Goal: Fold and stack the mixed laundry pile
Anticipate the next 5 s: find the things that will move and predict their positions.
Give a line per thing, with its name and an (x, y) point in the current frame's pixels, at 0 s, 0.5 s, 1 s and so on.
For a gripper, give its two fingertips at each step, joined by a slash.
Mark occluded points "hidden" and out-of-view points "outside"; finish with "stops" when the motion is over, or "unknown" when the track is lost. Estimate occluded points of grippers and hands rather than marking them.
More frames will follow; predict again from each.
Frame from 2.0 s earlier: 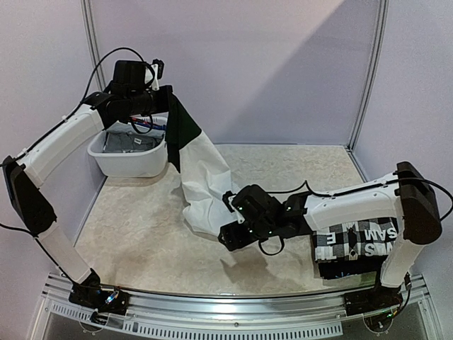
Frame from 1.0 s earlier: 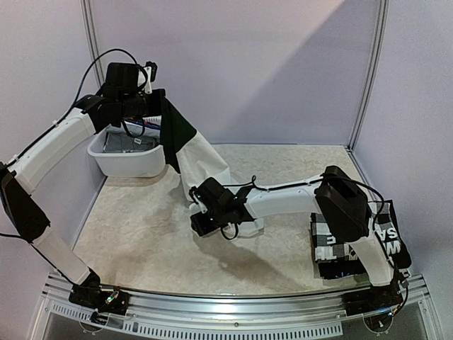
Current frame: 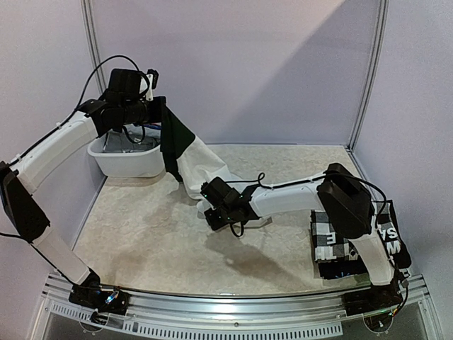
white Charlie Brown T-shirt with green sleeves: (207, 180) (210, 183) (214, 187) (222, 202) (232, 224) stops
robot's left gripper: (166, 110)/(166, 110) (146, 107)/(146, 107) (100, 86)/(100, 86) (156, 145)/(156, 145) (168, 170)/(168, 170) (152, 170)/(173, 169) (139, 188)/(154, 186) (153, 199)/(164, 197) (159, 196)/(170, 193) (160, 198)/(171, 196) (162, 198)/(170, 197)
robot's right gripper: (214, 218)/(215, 217) (230, 218)/(231, 218) (291, 141)/(292, 141) (306, 163)/(306, 163) (301, 168)/(301, 168) (296, 163)/(308, 166) (293, 171)/(305, 173) (296, 175)/(308, 177) stops

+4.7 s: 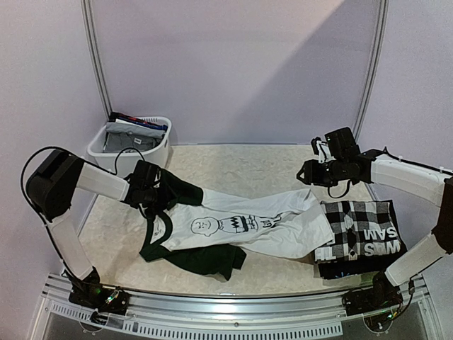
white Charlie Brown T-shirt with green sleeves: (232, 225) (232, 225) (232, 225) (231, 224) (230, 225) (230, 225) (230, 225) (230, 225) (230, 225) (230, 225) (224, 220)
robot's left gripper: (163, 198)/(170, 197) (160, 196)/(167, 195) (165, 195)/(165, 195) (145, 166)/(145, 166) (139, 170)/(139, 170) (139, 172)/(139, 172) (139, 173)/(139, 173) (139, 173)/(139, 173) (139, 173)/(139, 173) (139, 174)/(139, 174) (121, 149)/(121, 149)
robot's right gripper: (297, 176)/(309, 178) (296, 177)/(309, 178) (296, 178)/(309, 179) (288, 199)/(301, 199) (284, 217)/(298, 216) (286, 210)/(300, 208) (287, 210)/(301, 206) (290, 210)/(303, 203) (293, 215)/(302, 209) (300, 208)/(300, 208) (296, 184)/(296, 183)

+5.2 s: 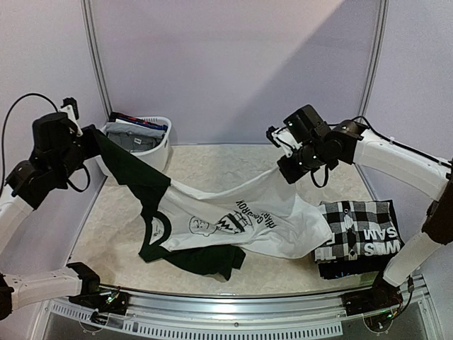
white Charlie Brown T-shirt with green sleeves: (219, 215) (183, 197) (185, 183) (224, 195) (237, 211) stops
robot's left gripper: (97, 132)/(97, 132) (39, 96)/(39, 96) (12, 48)/(12, 48) (144, 63)/(144, 63) (187, 120)/(187, 120) (190, 117)/(190, 117) (183, 120)/(202, 114) (179, 121)/(199, 115) (176, 184)/(194, 184) (152, 198)/(171, 198) (146, 211)/(161, 210)
robot's right gripper: (282, 170)/(282, 170) (264, 137)/(264, 136) (319, 93)/(320, 93) (324, 117)/(324, 117) (309, 150)/(310, 150) (307, 146)/(309, 146) (299, 137)/(314, 139) (286, 144)/(304, 145) (276, 223)/(288, 219) (293, 258)/(300, 255) (303, 256)/(313, 254)

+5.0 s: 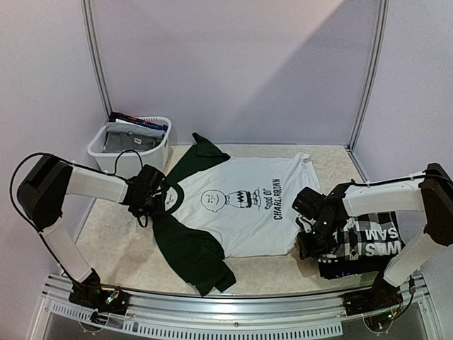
folded black-and-white plaid shirt: (357, 231) (360, 229) (370, 227) stops
folded black garment: (360, 244) (363, 242) (373, 240) stops
robot's left gripper: (146, 210)/(161, 209) (152, 207)/(153, 207) (149, 205)/(149, 205) (147, 204)/(148, 204) (148, 204)/(148, 204) (148, 205)/(148, 204) (148, 205)/(148, 204) (148, 205)/(148, 204) (145, 202)/(146, 202) (142, 205)/(144, 205) (131, 215)/(154, 209)
robot's right gripper: (303, 257)/(312, 255) (311, 250)/(318, 249) (329, 247)/(333, 246) (326, 243)/(333, 242) (301, 224)/(311, 225) (302, 228)/(314, 228) (303, 232)/(314, 232) (307, 228)/(308, 228) (324, 226)/(325, 226) (334, 241)/(334, 241) (332, 243)/(333, 243)

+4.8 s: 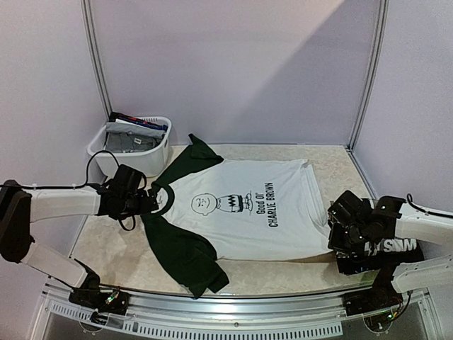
white Charlie Brown T-shirt with green sleeves: (232, 214) (232, 214) (232, 214) (232, 214) (232, 214) (231, 215) (231, 213) (232, 203) (233, 197) stops
robot's left gripper: (132, 209)/(156, 202) (136, 235)/(156, 232) (153, 253)/(169, 253) (161, 258)/(171, 258) (165, 256)/(165, 256) (153, 247)/(153, 247) (155, 235)/(155, 235) (163, 206)/(163, 206) (168, 191)/(168, 191) (165, 189)/(165, 189) (161, 189)/(173, 189)
robot's right gripper: (334, 245)/(335, 245) (330, 243)/(331, 243) (330, 243)/(330, 243) (330, 244)/(331, 244) (331, 244)/(331, 244) (331, 243)/(331, 243) (330, 232)/(330, 232) (325, 211)/(325, 211) (322, 201)/(323, 201) (322, 205)/(322, 205) (315, 199)/(327, 201)

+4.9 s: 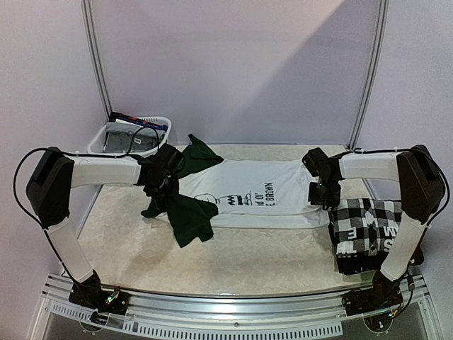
robot's left gripper: (163, 190)/(170, 190) (157, 196)/(174, 196) (170, 233)/(186, 236) (177, 241)/(182, 242) (187, 213)/(187, 213) (195, 164)/(195, 164) (199, 152)/(199, 152) (190, 161)/(197, 159) (172, 164)/(191, 161) (178, 198)/(193, 199) (173, 209)/(187, 210)
robot's right gripper: (317, 202)/(327, 203) (288, 191)/(304, 191) (279, 206)/(294, 206) (280, 209)/(295, 208) (277, 208)/(291, 208) (269, 206)/(282, 206) (265, 208)/(278, 208) (266, 212)/(278, 211) (269, 221)/(281, 219) (272, 219)/(284, 217) (274, 214)/(286, 213)

